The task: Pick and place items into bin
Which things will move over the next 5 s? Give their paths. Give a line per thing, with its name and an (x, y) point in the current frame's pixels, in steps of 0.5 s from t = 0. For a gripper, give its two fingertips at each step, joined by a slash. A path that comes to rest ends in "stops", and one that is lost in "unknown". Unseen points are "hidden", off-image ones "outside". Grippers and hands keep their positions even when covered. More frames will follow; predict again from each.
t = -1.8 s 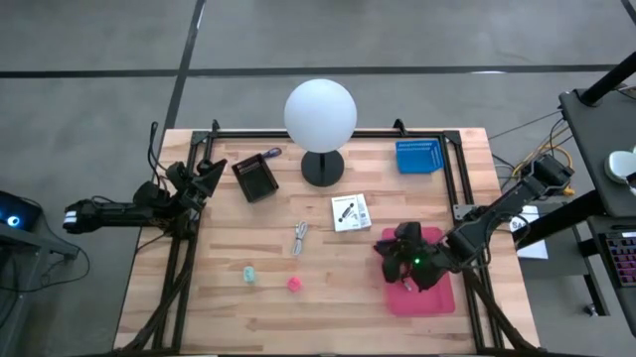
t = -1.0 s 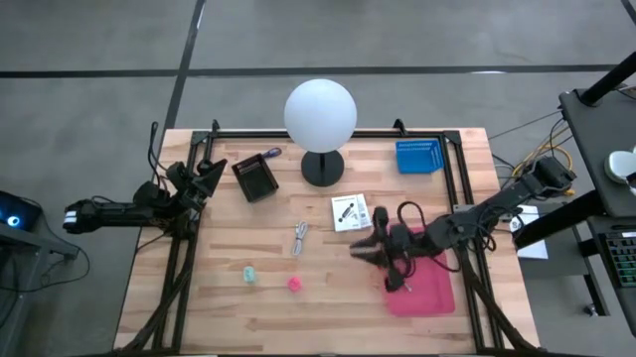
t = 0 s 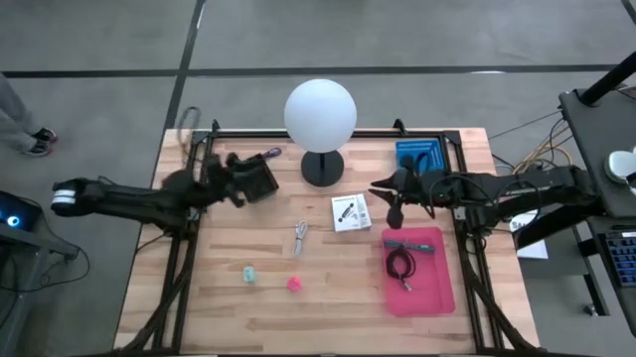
bundled white cable: (299, 238) (299, 238) (299, 238) (299, 238) (299, 238) (299, 238) (299, 238) (299, 238) (299, 240) (302, 242) (315, 239)
robot's left gripper: (264, 159)/(264, 164) (302, 172)/(303, 176) (305, 193)/(308, 197) (304, 217)/(310, 220) (304, 228)/(311, 230) (301, 231)/(309, 232) (300, 234)/(308, 236) (306, 239)/(314, 240) (307, 241)/(309, 241) (310, 242)/(311, 243) (323, 240)/(324, 240)
robot's right gripper: (369, 190)/(370, 186) (380, 192)/(380, 189) (383, 192)/(384, 189) stops

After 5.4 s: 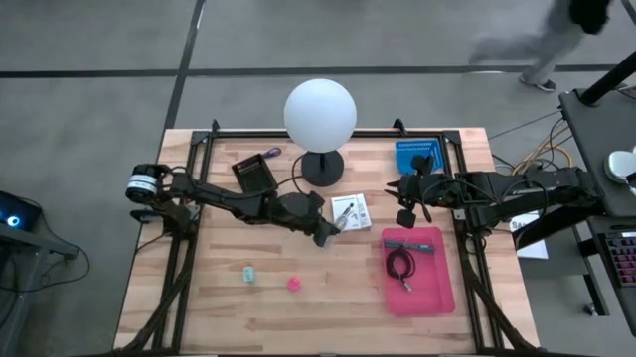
bundled white cable: (336, 230) (340, 224) (344, 219) (346, 216) stops
robot's left gripper: (341, 229)/(342, 230) (351, 217)/(351, 217) (351, 212)/(351, 213) (351, 211)/(351, 211) (351, 211)/(351, 211) (351, 211)/(351, 211) (351, 210)/(351, 211) (351, 208)/(351, 209) stops
robot's right gripper: (385, 190)/(386, 186) (379, 191)/(380, 187) (372, 200)/(373, 191) (367, 213)/(366, 198) (353, 217)/(353, 201) (349, 211)/(350, 195) (346, 210)/(347, 197) (347, 208)/(347, 199) (347, 205)/(347, 201) stops

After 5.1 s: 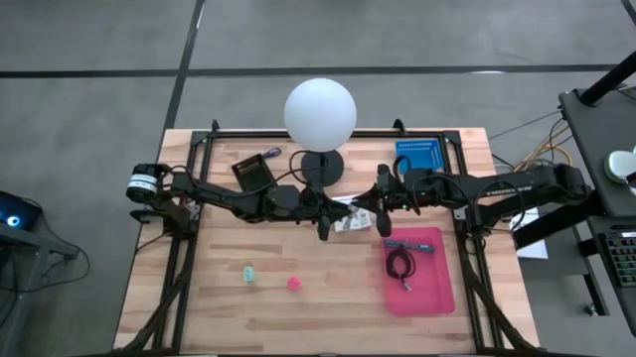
bundled white cable: (350, 215) (369, 223) (389, 232) (406, 240) (422, 249) (427, 255) (424, 260) (421, 265) stops
robot's right gripper: (352, 203)/(352, 202) (364, 205)/(364, 205) (383, 211)/(383, 211) (403, 228)/(403, 227) (417, 236)/(417, 236) (417, 248)/(417, 248) (414, 254)/(414, 253) (413, 253)/(413, 253) (411, 255)/(412, 251) (386, 247)/(383, 242) (378, 228)/(376, 223)

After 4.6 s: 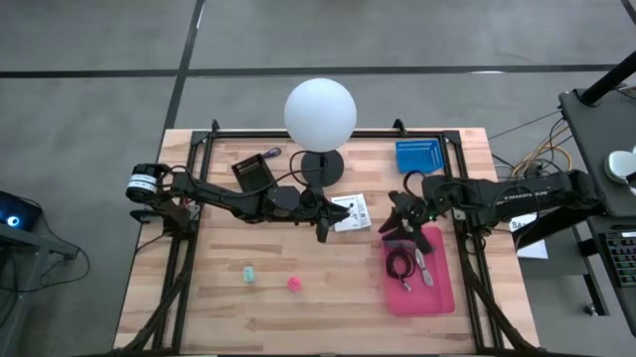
robot's left gripper: (349, 208)/(350, 211) (347, 204)/(347, 207) (304, 180)/(305, 183) (277, 146)/(280, 150) (274, 139)/(277, 141) (269, 127)/(271, 129) (272, 127)/(278, 132) (271, 137)/(277, 142) (268, 144)/(274, 148) (268, 149)/(275, 152) (270, 151)/(277, 155)
robot's right gripper: (381, 240)/(379, 234) (378, 227)/(376, 223) (379, 229)/(377, 225) (379, 228)/(377, 223) (378, 227)/(377, 223) (373, 212)/(373, 207) (372, 193)/(373, 188) (372, 191)/(373, 187) stops

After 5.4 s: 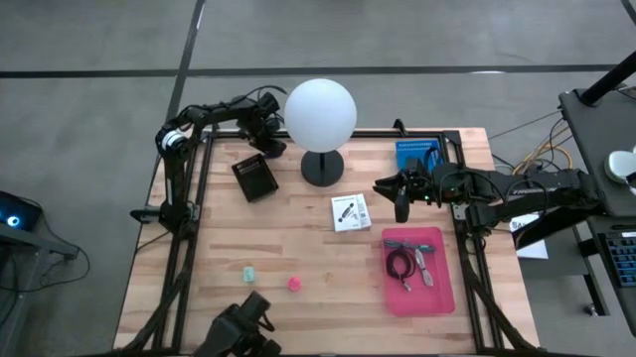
bundled purple cable: (262, 157) (264, 159) (262, 154) (253, 140) (250, 129) (256, 121) (255, 127) (273, 134) (299, 141) (327, 153) (335, 160)
robot's left gripper: (270, 151)/(275, 155) (272, 154)/(272, 154) (270, 148)/(271, 148) (262, 130)/(262, 130) (252, 116)/(252, 117) (256, 107)/(256, 107) (244, 117)/(244, 117) (264, 123)/(264, 124) (294, 133)/(293, 134) (322, 144)/(322, 144) (328, 150)/(328, 151)
robot's right gripper: (373, 187)/(374, 184) (373, 187)/(374, 184) (373, 188)/(374, 184) (373, 188)/(374, 184) (373, 188)/(374, 184) (372, 187)/(374, 183) (372, 182)/(373, 177) (371, 174)/(376, 162) (371, 174)/(376, 161) (367, 179)/(369, 163) (354, 182)/(357, 166)

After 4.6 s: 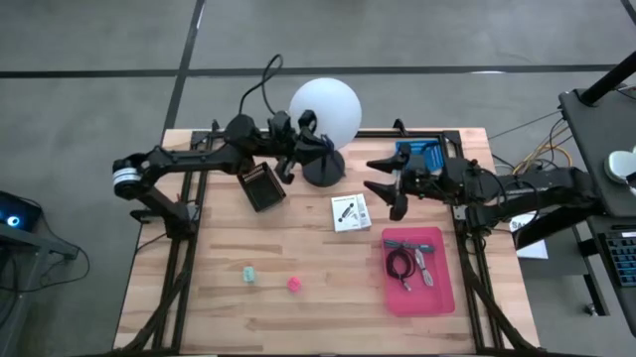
bundled purple cable: (333, 156) (336, 162) (336, 167) (336, 169) (334, 170) (333, 169) (333, 169) (339, 169) (354, 181) (376, 208) (398, 234)
robot's left gripper: (326, 144)/(325, 144) (328, 151)/(328, 152) (329, 156)/(328, 157) (328, 159)/(328, 159) (325, 158)/(325, 159) (325, 158)/(325, 159) (326, 157)/(325, 159) (327, 158)/(325, 161) (329, 154)/(322, 166) (324, 150)/(317, 162) (323, 148)/(316, 159)
robot's right gripper: (363, 180)/(366, 164) (354, 181)/(357, 165) (350, 188)/(352, 171) (340, 193)/(341, 175) (337, 185)/(339, 168) (338, 183)/(339, 171) (338, 179)/(339, 176) (341, 180)/(341, 180) (362, 192)/(362, 191) (390, 220)/(390, 219) (417, 245)/(417, 245)

